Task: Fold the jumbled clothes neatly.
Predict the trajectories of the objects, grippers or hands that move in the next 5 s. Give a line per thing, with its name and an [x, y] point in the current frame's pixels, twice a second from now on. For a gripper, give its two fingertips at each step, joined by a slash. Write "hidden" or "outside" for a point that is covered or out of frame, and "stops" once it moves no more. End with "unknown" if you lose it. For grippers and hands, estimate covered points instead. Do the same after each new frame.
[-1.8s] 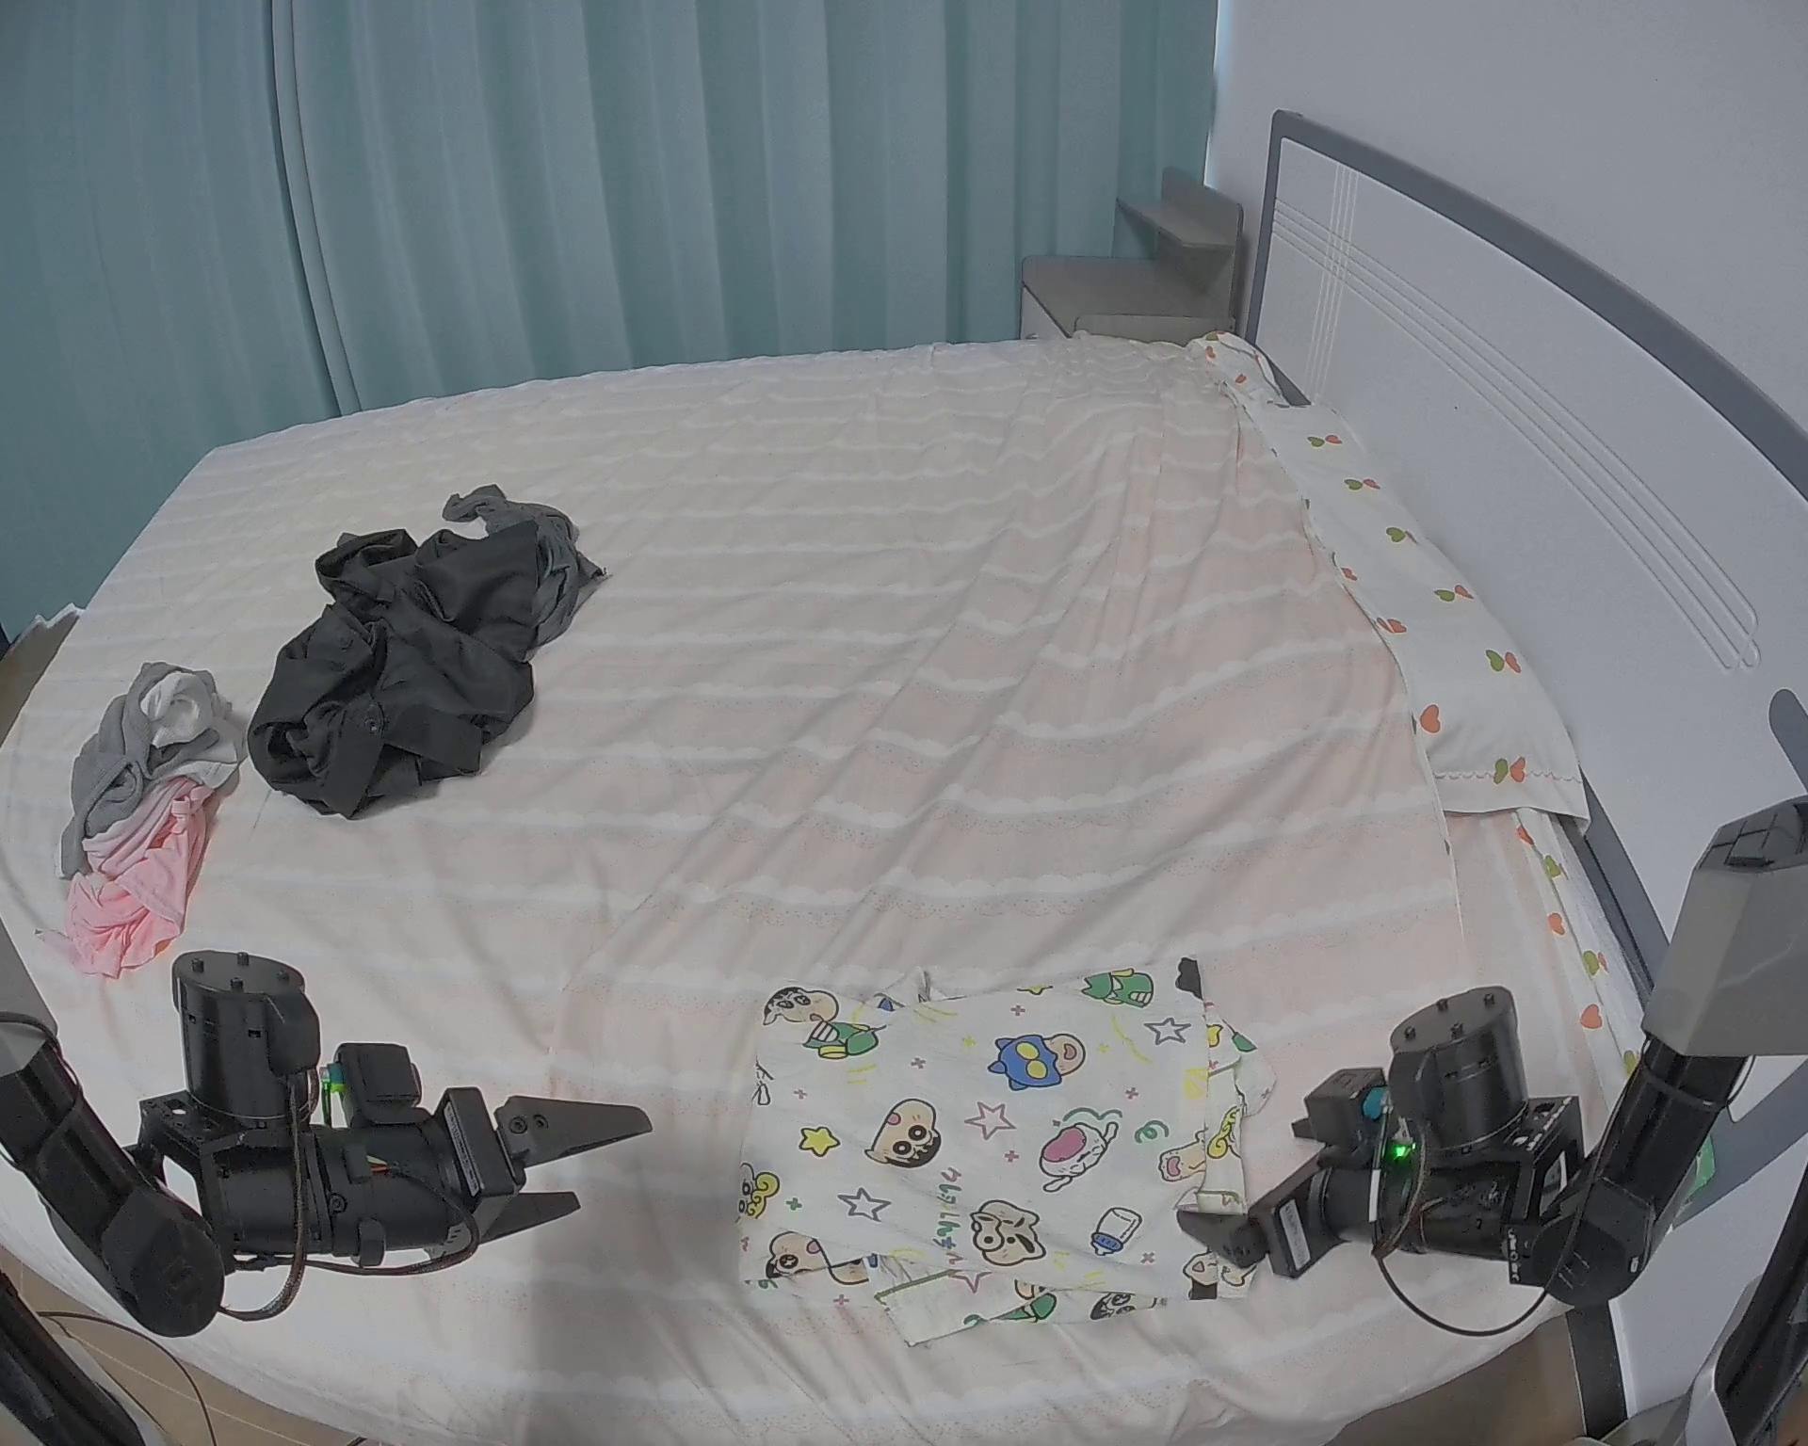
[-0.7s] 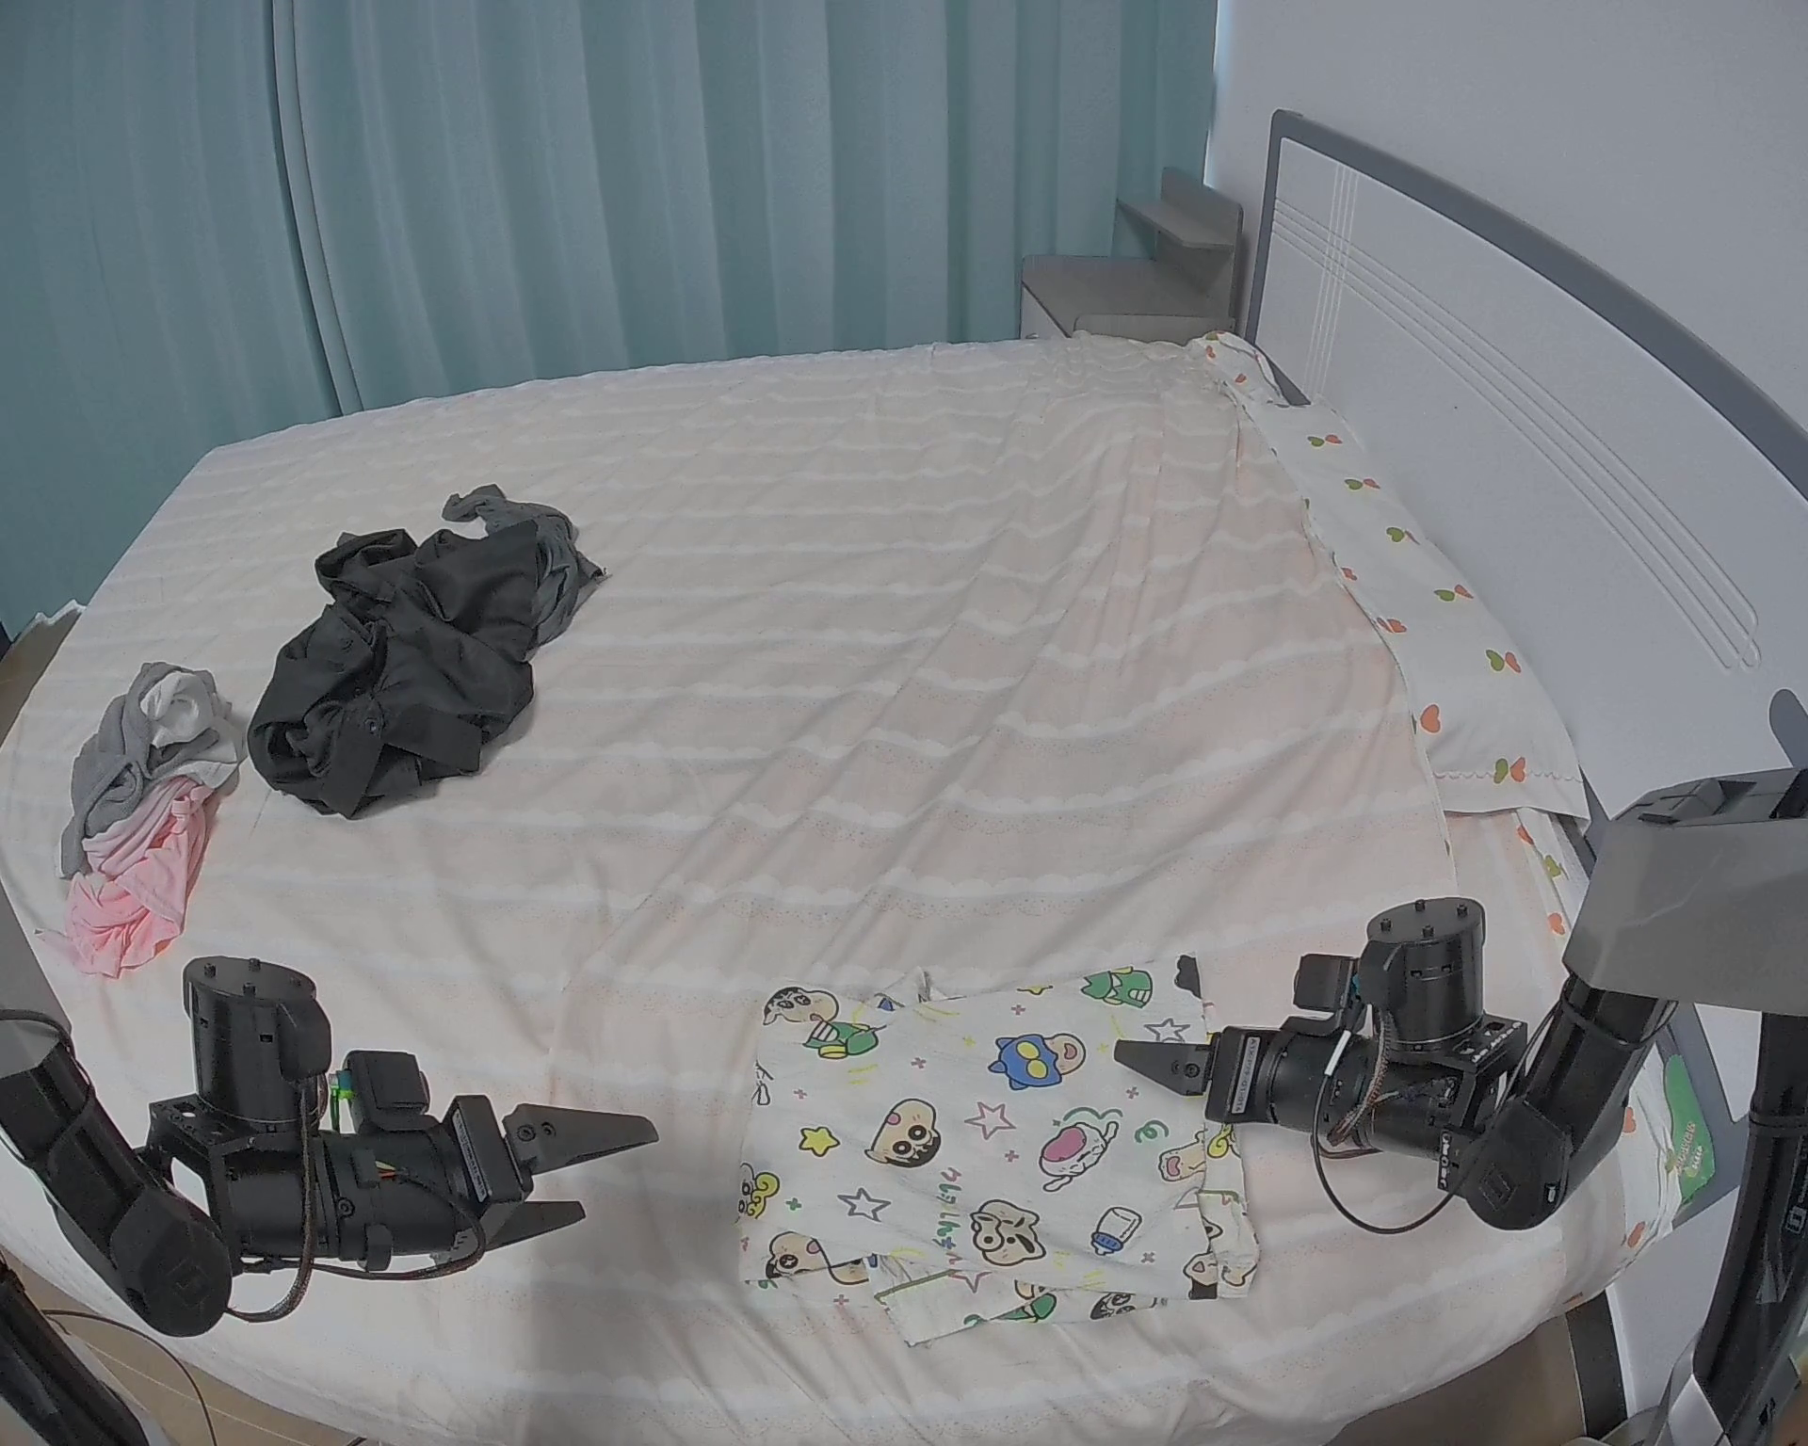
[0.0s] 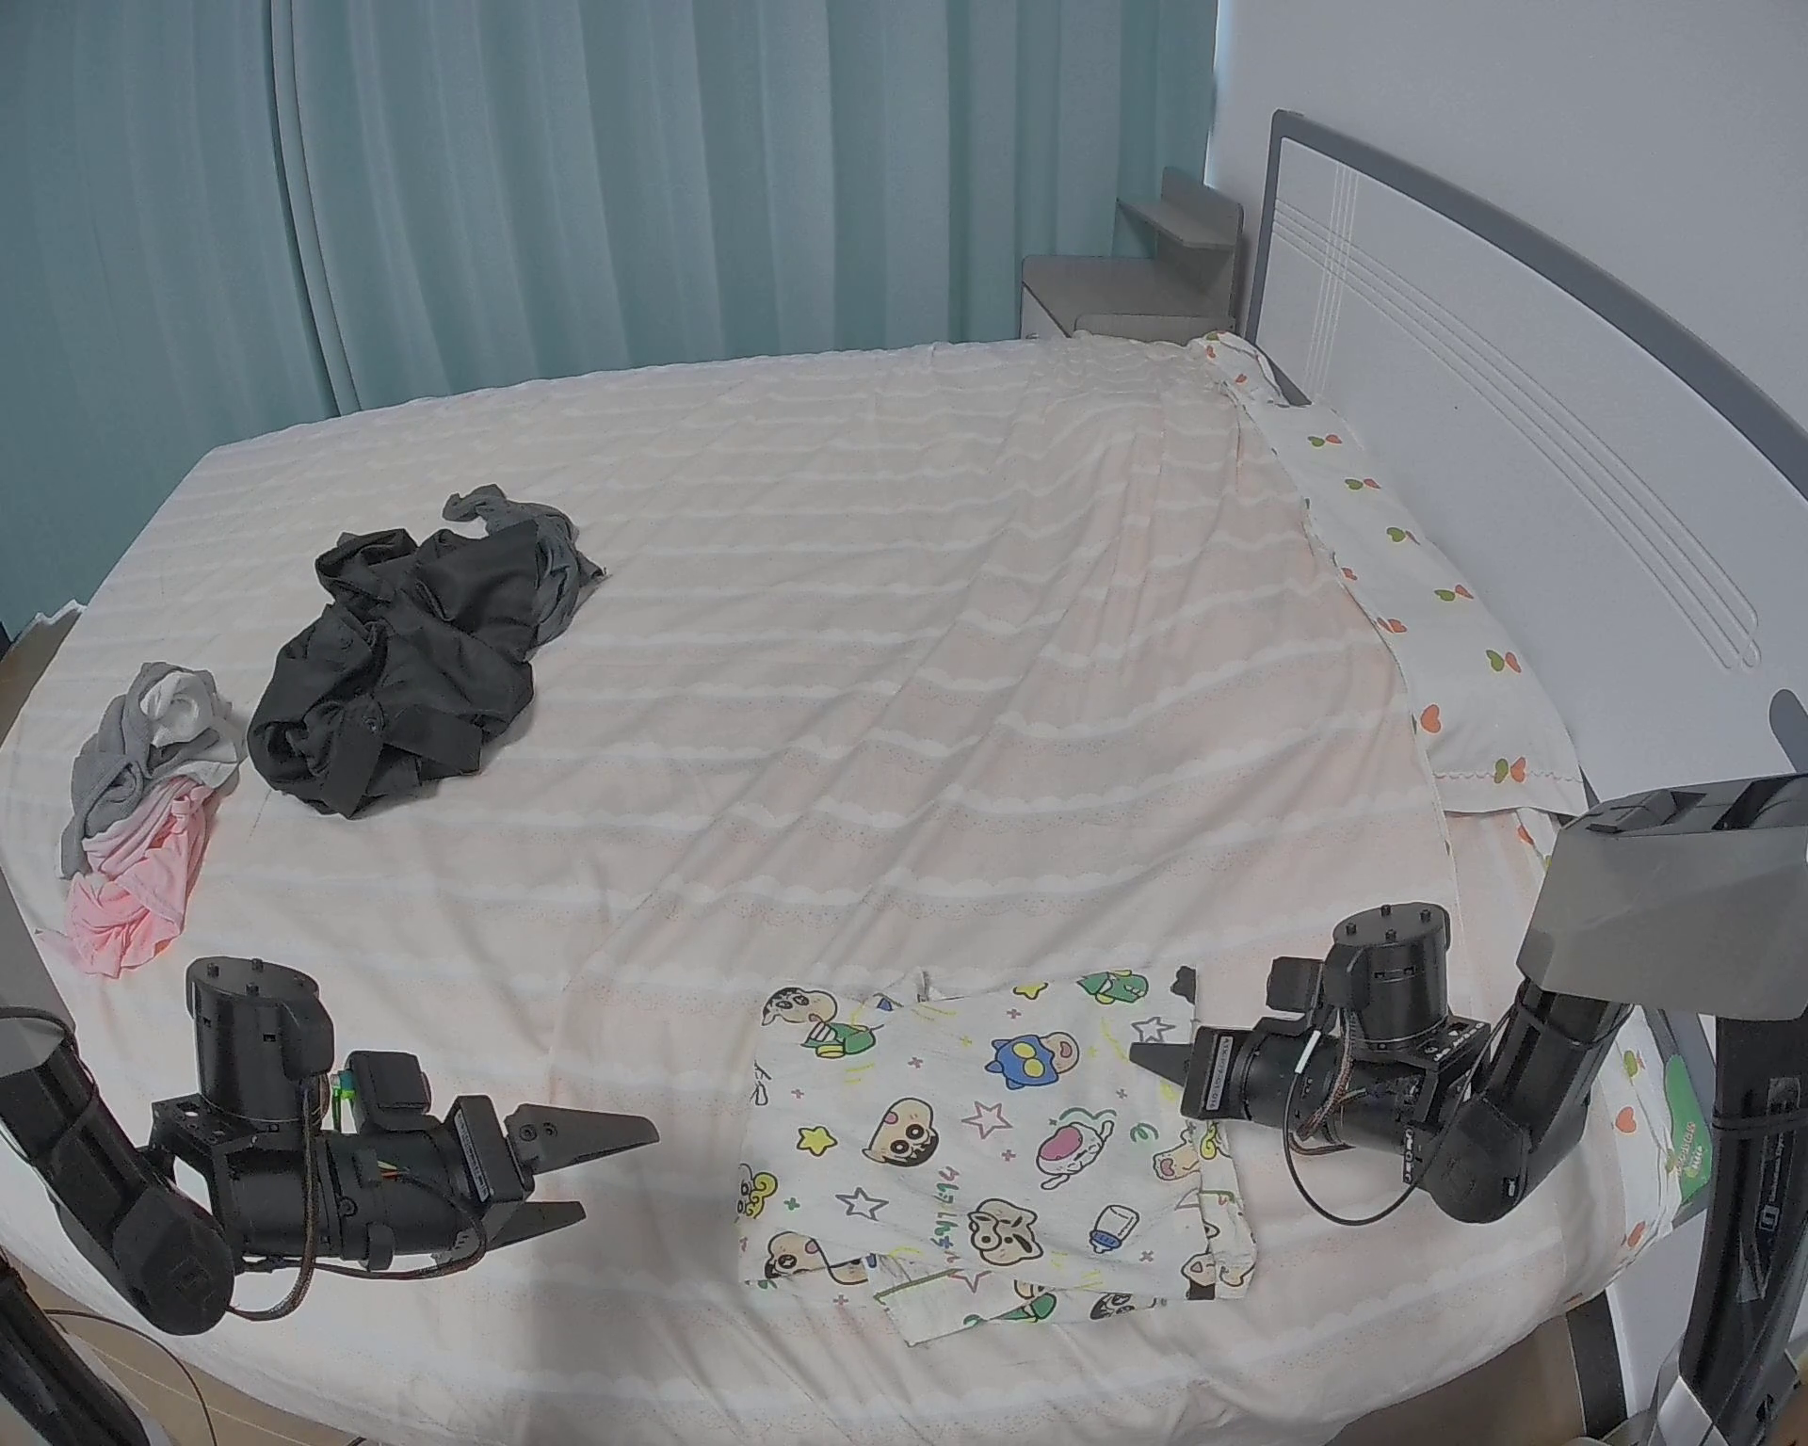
white cartoon print shirt: [994, 1149] [997, 1140] [1000, 1131] [1000, 1130] [1000, 1130] [1001, 1130] [1004, 1130] [1003, 1128] [1000, 1126] [1005, 1119] [999, 1106]
robot's left gripper: [578, 1204]/[644, 1131] [577, 1204]/[643, 1131] [577, 1204]/[643, 1130] [576, 1176]/[655, 1105] [708, 1098]/[815, 1054] [748, 1128]/[858, 1097] [783, 1136]/[896, 1109] [840, 1129]/[849, 1127] [836, 1110]/[845, 1108] [826, 1109]/[835, 1108] [789, 1061]/[798, 1058]
robot's right gripper: [1141, 1035]/[1162, 1036] [1176, 976]/[1180, 976] [1189, 950]/[1200, 952] [1181, 983]/[1268, 1000] [1184, 1052]/[1270, 1061] [1173, 1081]/[1259, 1087] [1154, 1088]/[1240, 1093] [1183, 1091]/[1186, 1091] [1183, 1088]/[1187, 1088] [1182, 1087]/[1185, 1087] [1168, 1034]/[1172, 1035]

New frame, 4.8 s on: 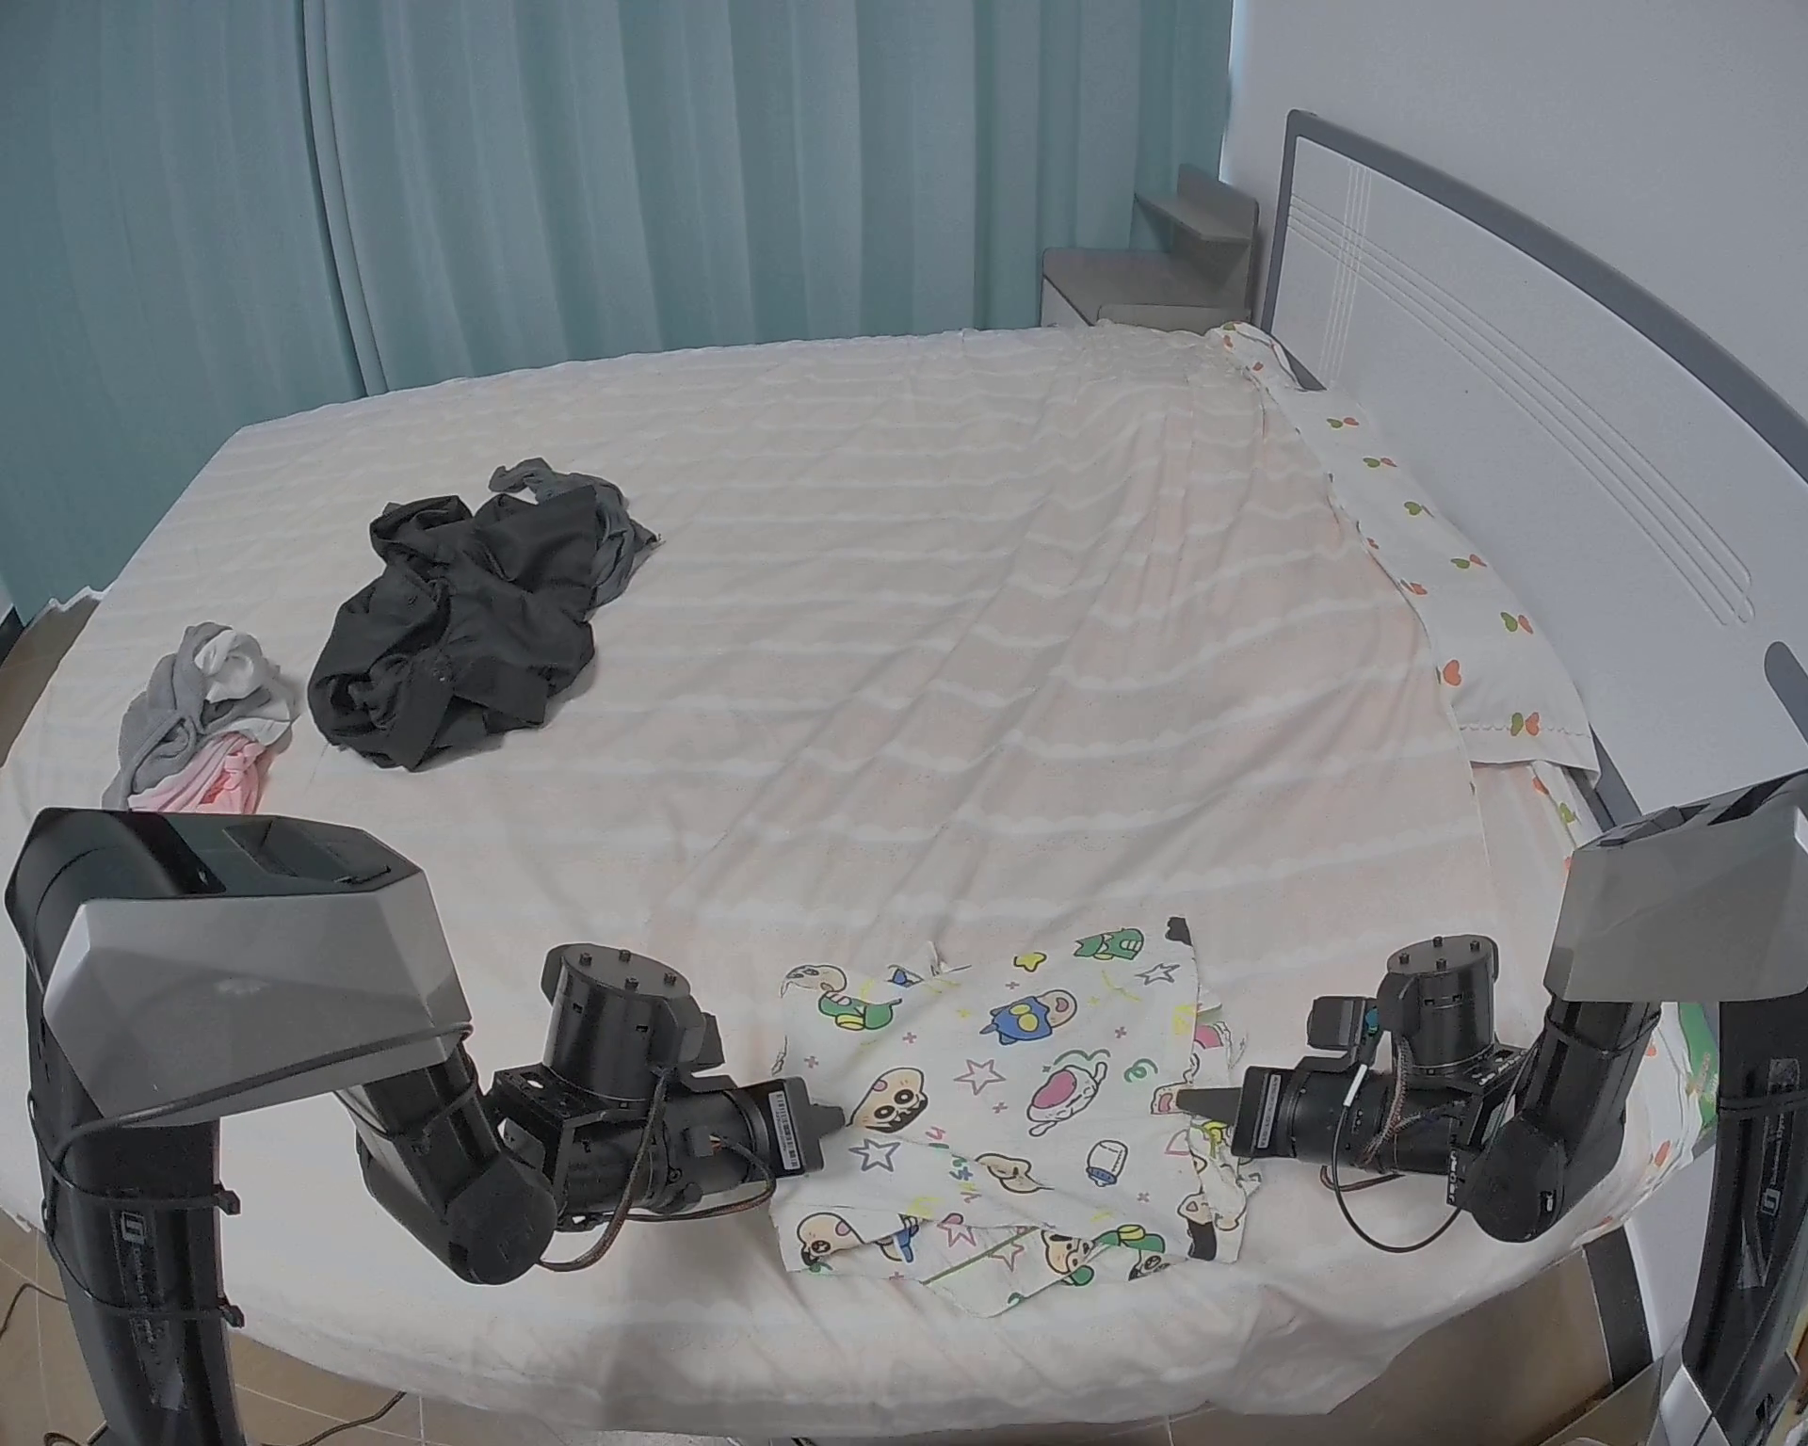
white cartoon print shirt: [1011, 1113] [986, 1099] [960, 1084] [930, 1054] [899, 1020] [867, 986] [701, 941] [582, 909] [534, 895] [486, 881] [483, 881]
robot's left gripper: [812, 1101]/[821, 1099] [754, 1038]/[762, 1035] [749, 1041]/[757, 1039] [742, 1037]/[750, 1034] [736, 1029]/[744, 1026] [649, 953]/[656, 949] [485, 898]/[491, 893] [342, 891]/[346, 885] [308, 903]/[312, 897] [289, 929]/[329, 875] [279, 929]/[334, 852]
robot's right gripper: [1179, 1078]/[1182, 1078] [1157, 1035]/[1161, 1036] [1149, 1046]/[1152, 1046] [1160, 1034]/[1167, 1035] [1128, 1024]/[1211, 1035] [1178, 1032]/[1260, 1047] [1195, 1021]/[1276, 1037] [1237, 1002]/[1315, 1021] [1311, 967]/[1383, 994] [1358, 956]/[1425, 985] [1361, 941]/[1427, 970]

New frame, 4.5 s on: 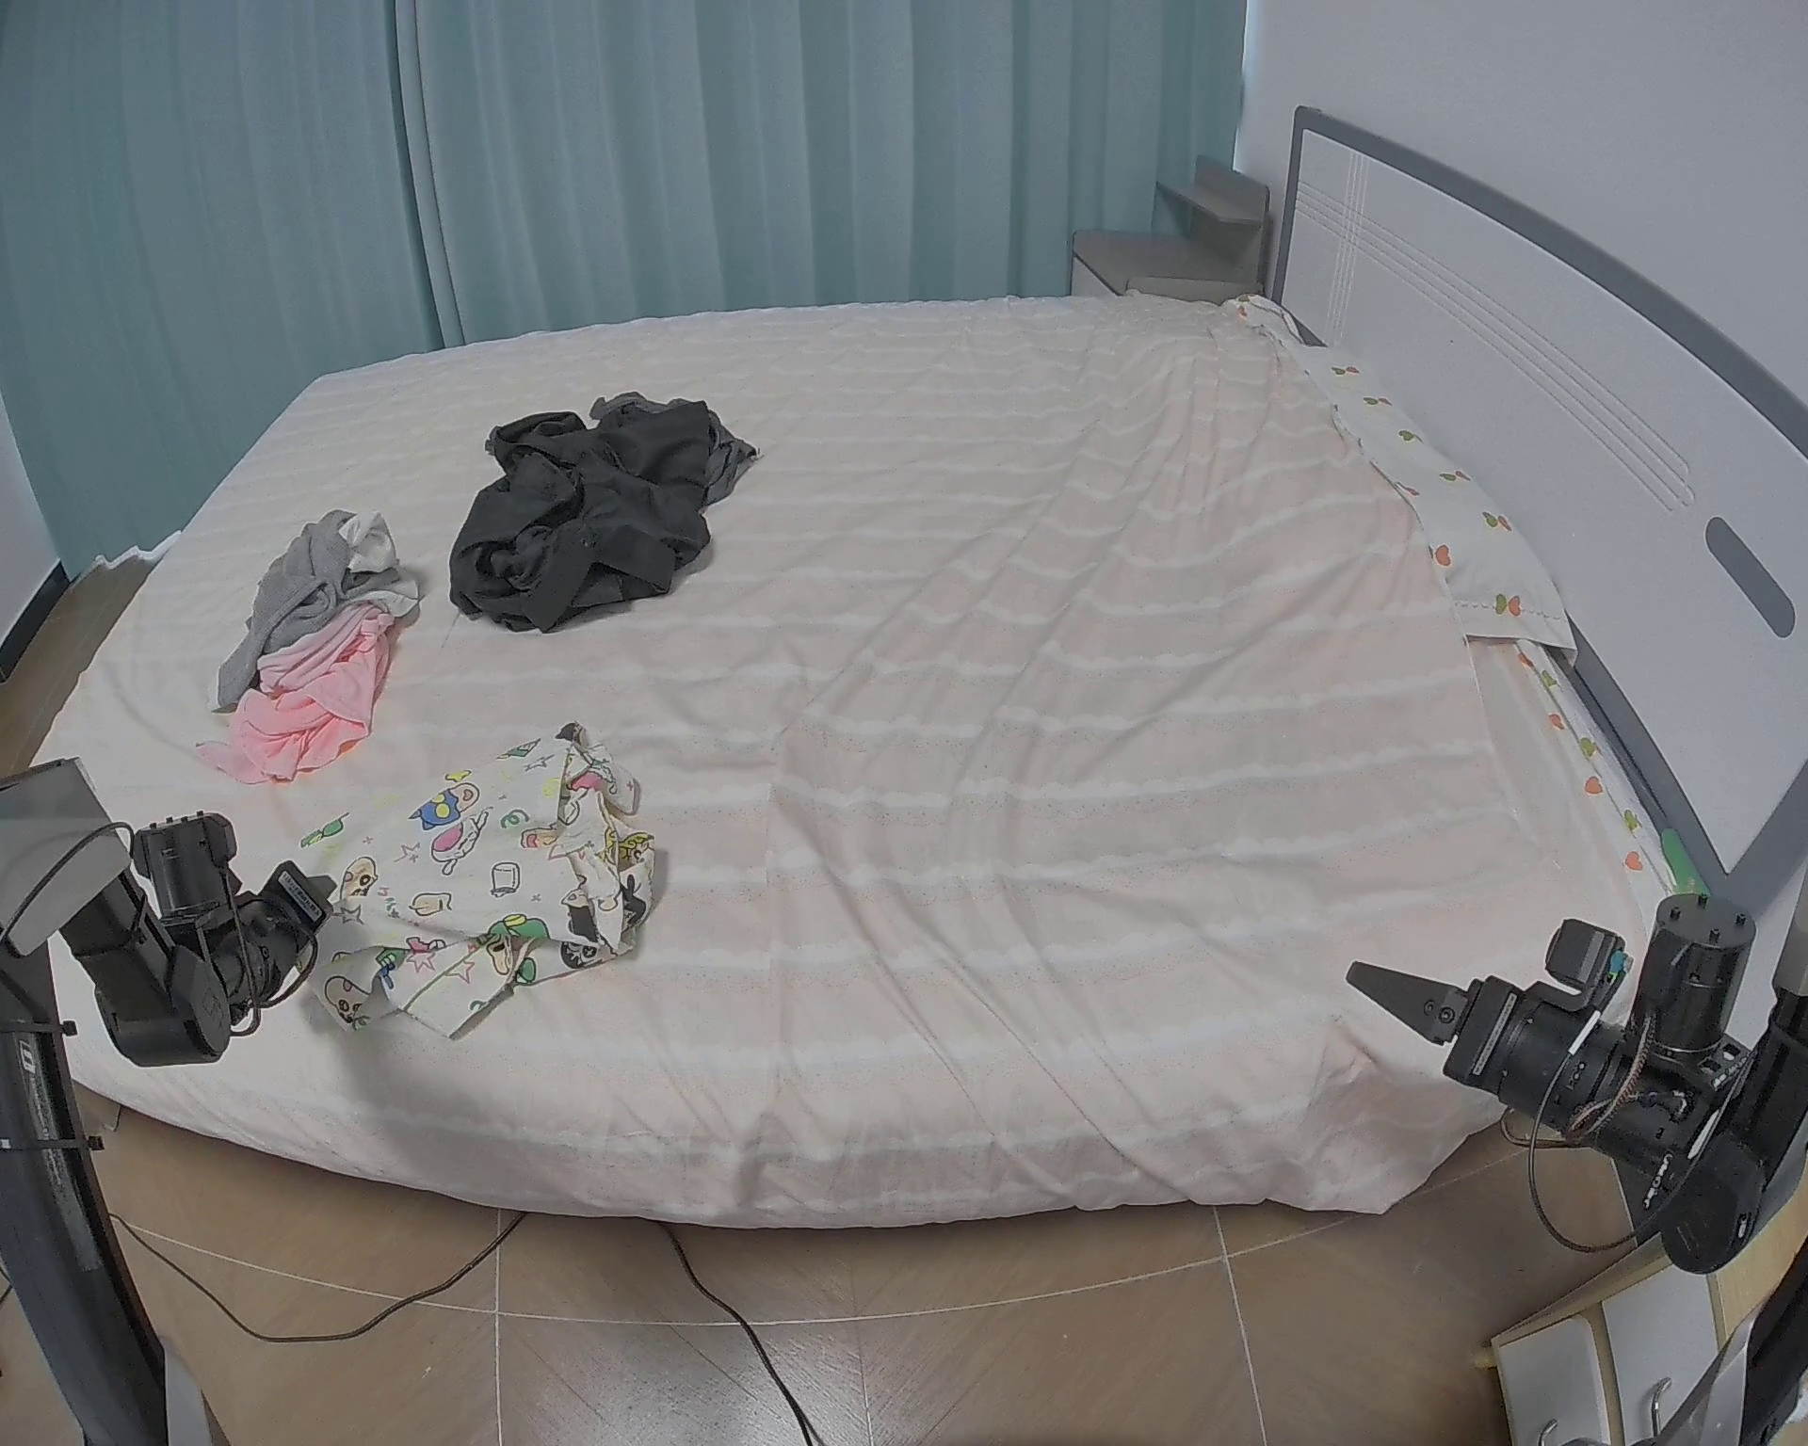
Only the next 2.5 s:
robot's left gripper: [289, 929]/[329, 875] [279, 929]/[334, 852] [243, 802]/[288, 708] [307, 770]/[342, 691] [274, 1009]/[318, 1043] [120, 1179]/[251, 1297]
robot's right gripper: [1358, 956]/[1425, 985] [1361, 941]/[1427, 970] [1424, 879]/[1479, 913] [1548, 946]/[1600, 966] [1665, 1131]/[1713, 1093] [1674, 1222]/[1746, 1142]

